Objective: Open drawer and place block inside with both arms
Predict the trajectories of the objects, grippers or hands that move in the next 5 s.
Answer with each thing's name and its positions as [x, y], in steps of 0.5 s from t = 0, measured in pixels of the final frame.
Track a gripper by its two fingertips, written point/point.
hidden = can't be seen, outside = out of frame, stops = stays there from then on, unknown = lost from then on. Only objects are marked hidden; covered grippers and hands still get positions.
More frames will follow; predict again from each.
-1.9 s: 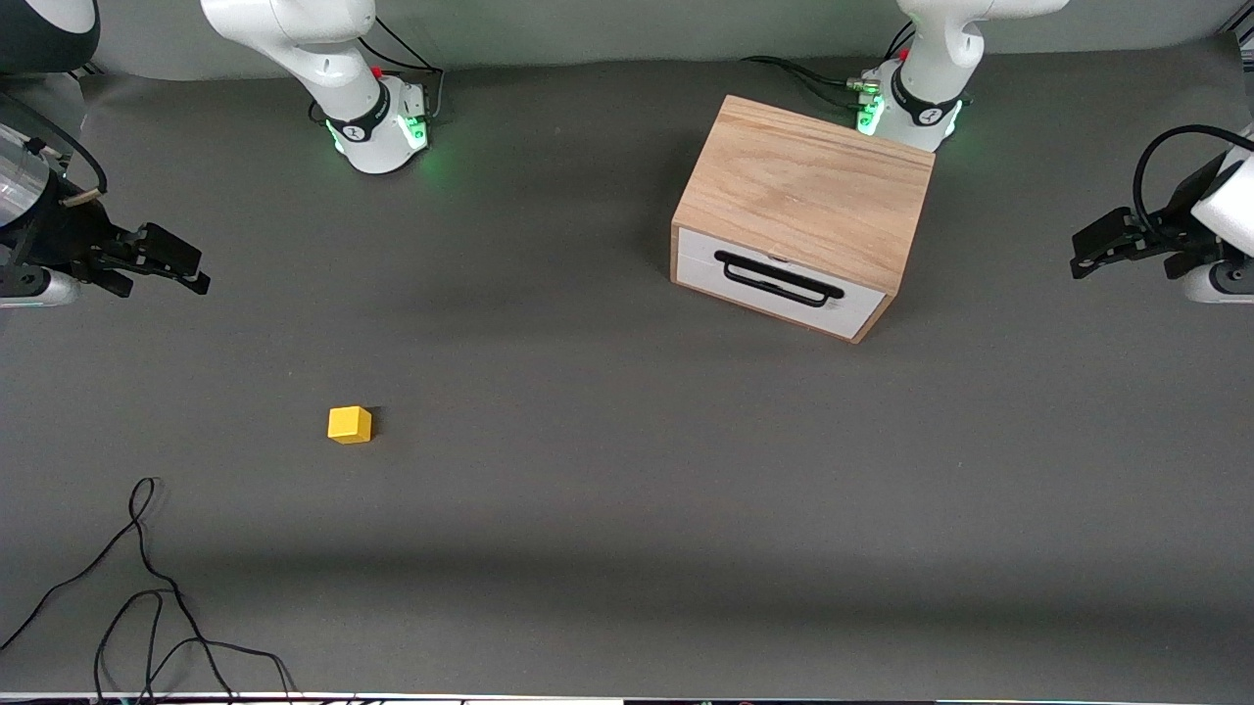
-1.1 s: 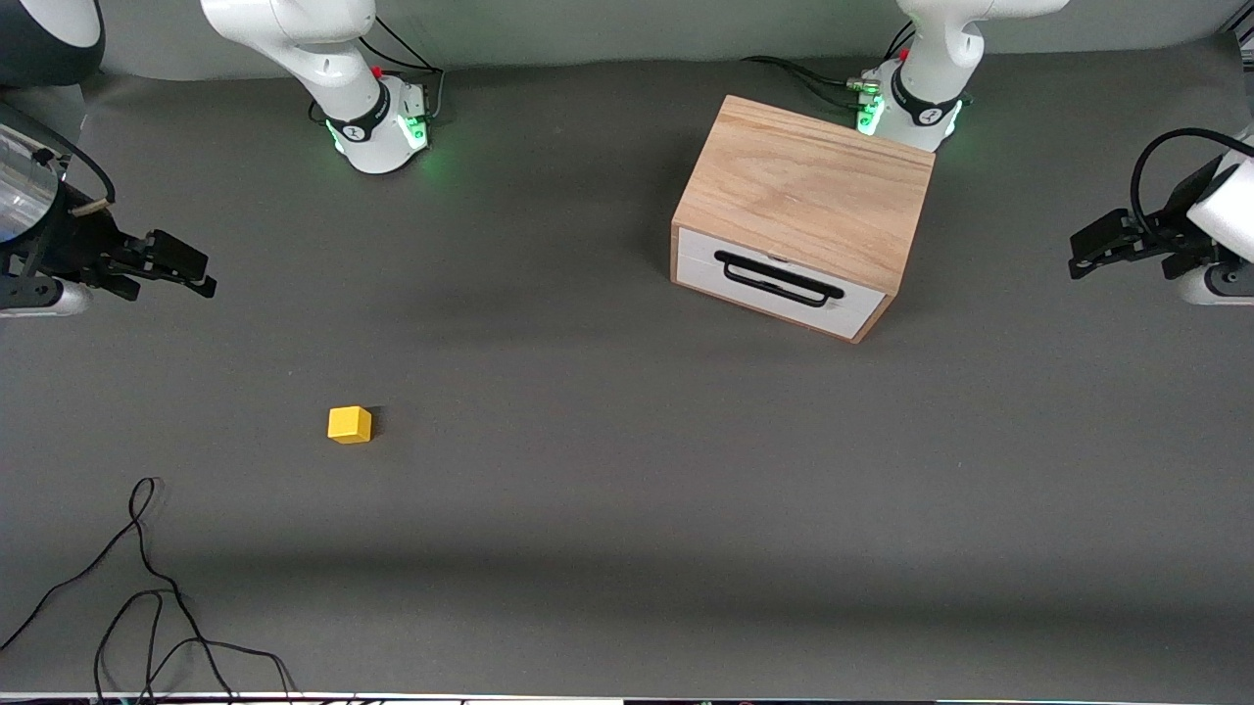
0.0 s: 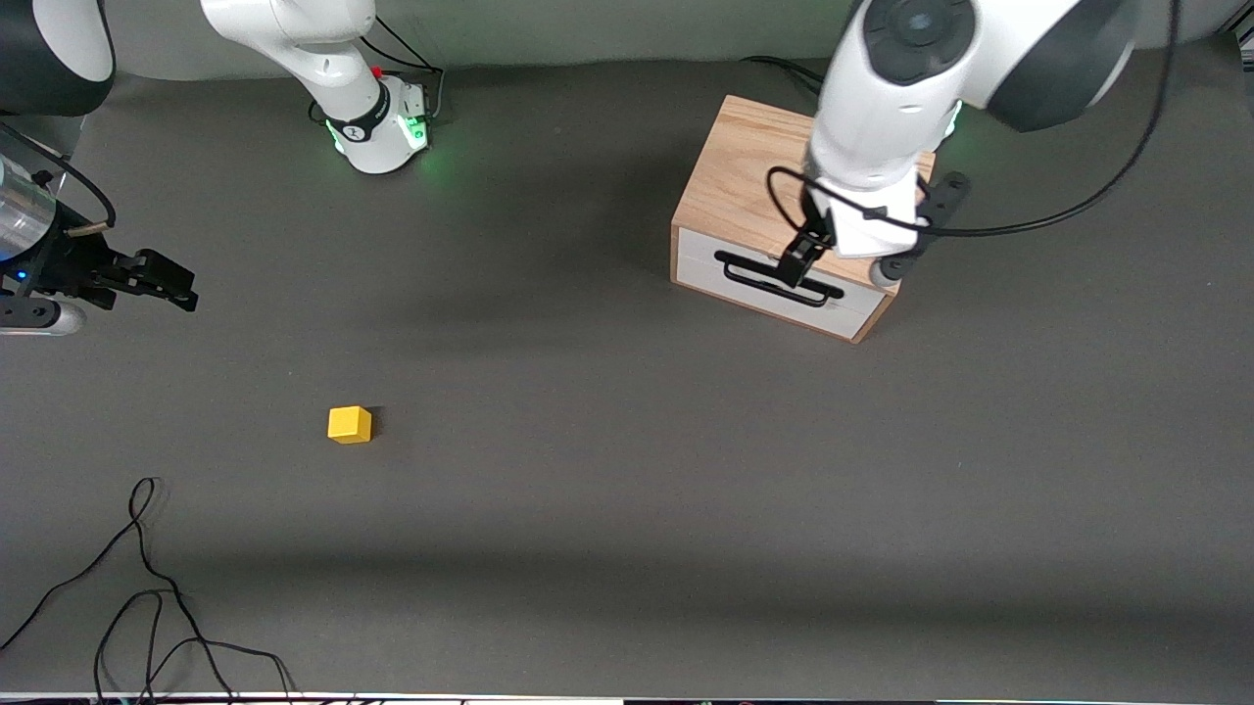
white-fronted wooden drawer: [796, 243] [796, 243] [796, 243] [796, 243] [796, 243] [796, 243] [794, 244] [792, 249] [786, 261] [777, 285] [768, 304]
robot's left gripper: [795, 276]/[837, 221] [759, 274]/[792, 214] [761, 290]/[791, 232] [753, 321]/[780, 268] [752, 333]/[778, 282] [752, 337]/[776, 287] [751, 338]/[775, 289] [745, 348]/[769, 299] [737, 366]/[761, 317] [725, 394]/[749, 344] [712, 419]/[736, 367]
robot's right gripper: [117, 302]/[191, 304] [113, 294]/[188, 296] [135, 307]/[208, 308] [164, 329]/[234, 327] [177, 337]/[247, 334] [177, 342]/[247, 340] [180, 343]/[251, 341] [185, 348]/[255, 345] [184, 355]/[254, 353] [198, 369]/[266, 366] [231, 383]/[294, 381]

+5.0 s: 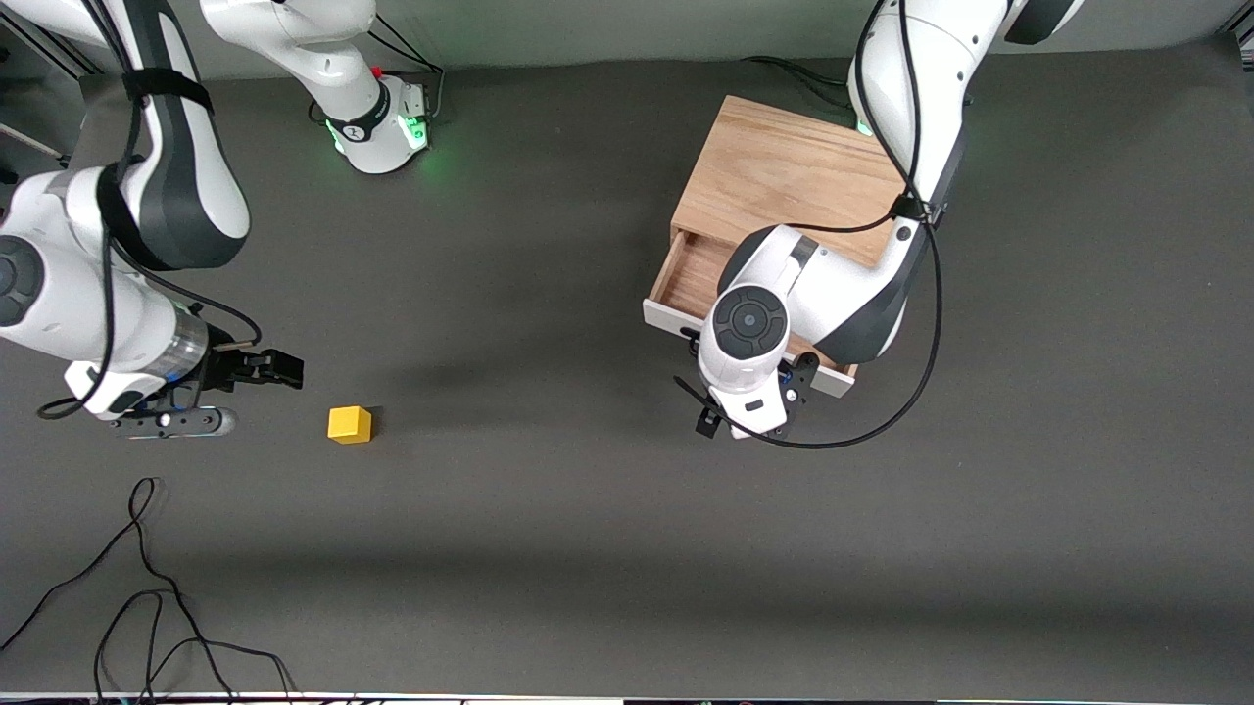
yellow block: [349, 423] [349, 423] [349, 423] [349, 423] [349, 423] [346, 423] [339, 423] [369, 404] [420, 373] [470, 342] [572, 325]
robot's left gripper: [712, 419]/[736, 368] [711, 433]/[735, 381] [703, 452]/[727, 399] [774, 468]/[807, 412] [913, 406]/[971, 360] [1048, 343]/[1126, 320] [1077, 307]/[1164, 305] [1070, 293]/[1157, 291] stops
robot's right gripper: [233, 384]/[296, 381] [270, 403]/[328, 398] [298, 416]/[350, 412] [308, 422]/[359, 417] [315, 420]/[365, 417] [318, 423]/[362, 421] [328, 425]/[356, 423] [303, 416]/[334, 414] [275, 390]/[312, 388] [404, 333]/[443, 337] [600, 309]/[637, 318]

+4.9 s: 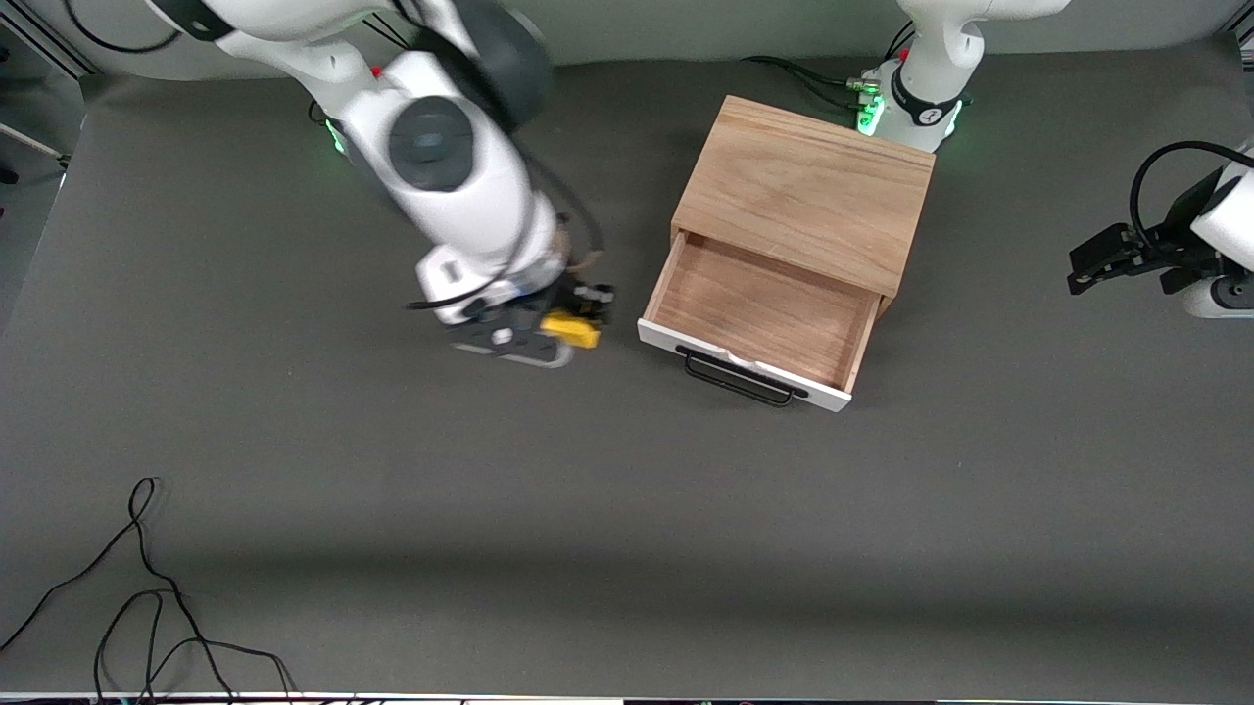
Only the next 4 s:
yellow block: [572, 325] hidden hidden hidden [725, 311] stops
robot's right gripper: [558, 314]/[596, 322] [684, 293]/[719, 301] [705, 295]/[737, 302] [707, 300]/[741, 308] [702, 294]/[756, 311] [619, 299]/[682, 321] [442, 327]/[511, 340] [236, 323]/[302, 331] [157, 323]/[227, 322]

